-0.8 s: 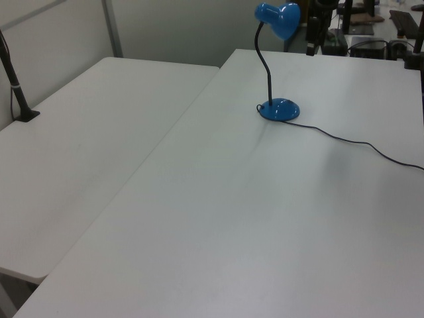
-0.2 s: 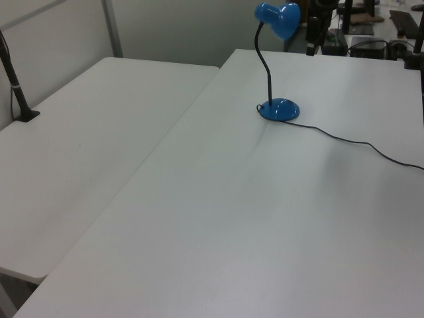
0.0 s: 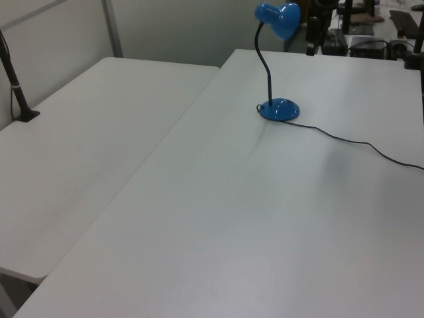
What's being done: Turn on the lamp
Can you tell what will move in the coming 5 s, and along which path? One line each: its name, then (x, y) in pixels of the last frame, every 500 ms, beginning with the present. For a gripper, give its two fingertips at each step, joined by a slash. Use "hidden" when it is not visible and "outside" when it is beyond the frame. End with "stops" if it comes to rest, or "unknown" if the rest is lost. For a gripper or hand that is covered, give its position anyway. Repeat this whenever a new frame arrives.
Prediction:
gripper: (319, 45)/(310, 55) (321, 43)/(316, 53) (333, 40)/(338, 51) (326, 65)/(328, 70) (308, 87)/(308, 87) (296, 95)/(296, 95) (291, 99)/(291, 99) (287, 100)/(287, 100) (287, 100)/(287, 100) (319, 98)/(319, 98) (336, 76)/(337, 82)

